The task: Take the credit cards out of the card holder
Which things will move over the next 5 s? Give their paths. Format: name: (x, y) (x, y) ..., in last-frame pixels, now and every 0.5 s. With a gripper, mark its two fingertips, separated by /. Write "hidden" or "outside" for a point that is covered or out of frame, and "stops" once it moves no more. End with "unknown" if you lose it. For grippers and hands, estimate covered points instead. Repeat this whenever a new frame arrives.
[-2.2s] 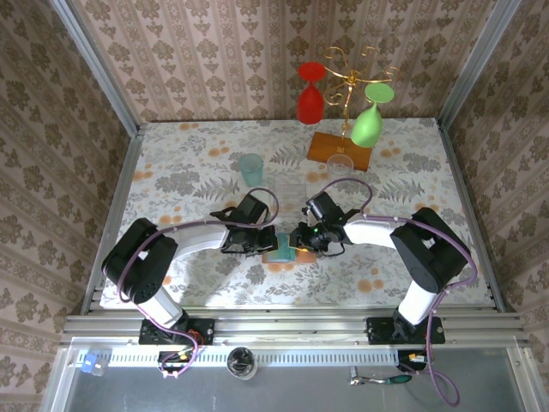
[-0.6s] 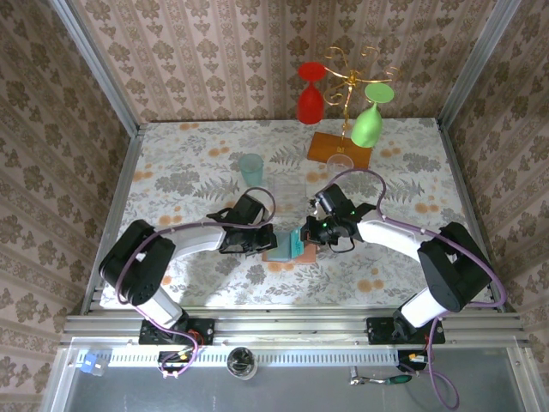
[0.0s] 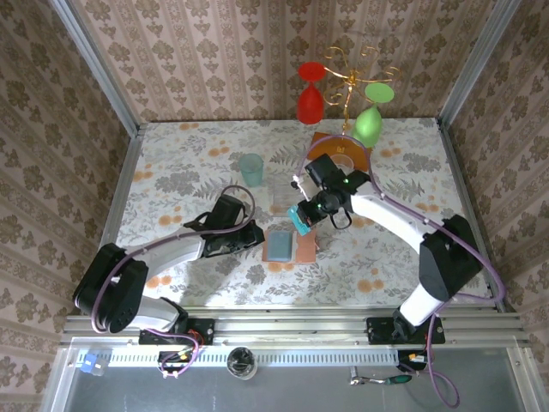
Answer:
teal credit card: (298, 220) (298, 206) (294, 197) (293, 201) (292, 202) stops
robot's right gripper: (302, 216)/(302, 216) (298, 201)/(298, 201) (294, 193)/(294, 193) (292, 196)/(292, 196) (292, 191)/(292, 191) (292, 192)/(292, 192) (290, 199)/(290, 199) (289, 201)/(289, 201) (289, 200)/(289, 197) (291, 190)/(291, 189) (295, 193)/(295, 192)

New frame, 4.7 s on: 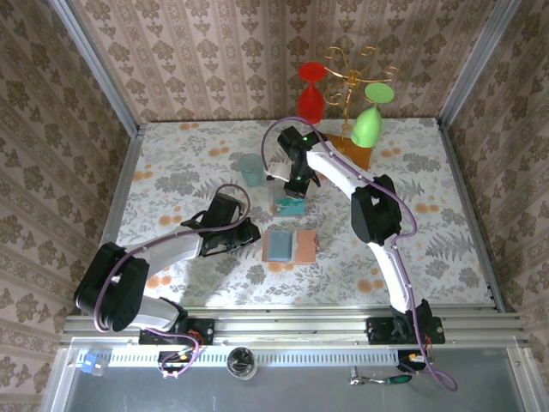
robot's left gripper: (257, 236)/(259, 235) (262, 241)/(263, 240) (267, 244)/(267, 244) (269, 246)/(269, 246) (265, 245)/(265, 245) stops
robot's right gripper: (293, 195)/(293, 194) (295, 192)/(296, 191) (288, 215)/(291, 214) (282, 228)/(286, 228) (281, 229)/(284, 229) (280, 231)/(284, 231) (276, 238)/(282, 240) (275, 242)/(282, 244) (276, 242)/(284, 245) (281, 244)/(289, 246) (284, 244)/(292, 246)

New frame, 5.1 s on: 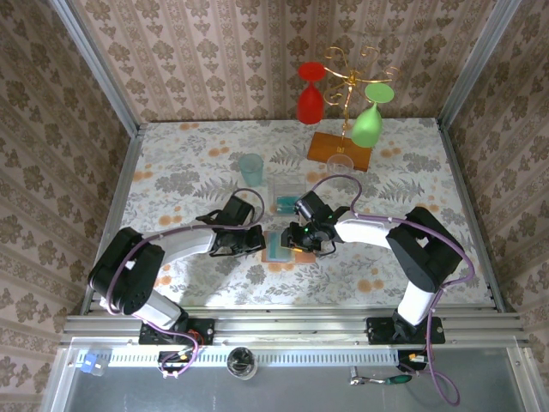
robot's left gripper: (263, 246)/(263, 246) (271, 238)/(276, 236) (273, 241)/(277, 238) (276, 240)/(279, 238) (279, 243)/(283, 241) (289, 238)/(297, 234) (296, 239)/(305, 235) (291, 235)/(300, 231) (272, 235)/(278, 231) (269, 241)/(272, 239) (270, 245)/(273, 243)
robot's right gripper: (284, 244)/(292, 246) (285, 244)/(292, 246) (285, 244)/(291, 246) (286, 244)/(292, 246) (290, 235)/(296, 237) (300, 231)/(307, 234) (308, 227)/(315, 230) (308, 228)/(314, 231) (293, 232)/(300, 234) (285, 239)/(292, 241) (284, 243)/(290, 245)

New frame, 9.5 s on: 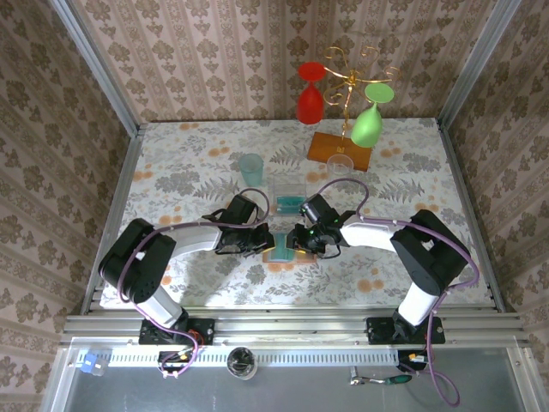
teal credit card: (284, 246) (284, 246) (284, 246) (285, 245) (291, 245) (297, 245) (299, 245) (298, 245) (297, 245) (297, 243) (297, 229)
robot's right gripper: (289, 246)/(295, 247) (289, 243)/(293, 244) (290, 242)/(291, 243) (291, 242)/(292, 242) (300, 240)/(300, 240) (306, 240)/(306, 240) (305, 240)/(306, 240) (302, 240)/(304, 241) (300, 243)/(301, 243) (300, 241)/(300, 241) (299, 229)/(299, 229)

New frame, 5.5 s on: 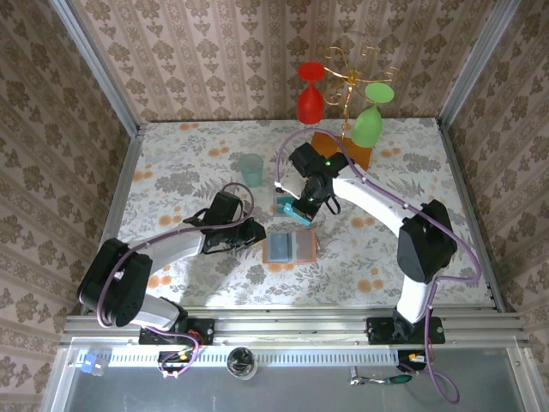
teal credit card: (297, 215) (293, 205) stops
robot's left gripper: (262, 238)/(266, 236) (254, 238)/(258, 236) (251, 240)/(254, 238) (250, 240)/(254, 238) (257, 244)/(260, 243) (266, 246)/(266, 246) stops
robot's right gripper: (299, 212)/(299, 212) (293, 193)/(293, 193) (293, 196)/(293, 196) (292, 197)/(293, 191) (293, 201)/(297, 194) (288, 223)/(294, 220) (282, 228)/(289, 227) (280, 234)/(287, 234) (278, 238)/(287, 239) (275, 243)/(284, 245) (275, 245)/(284, 247)

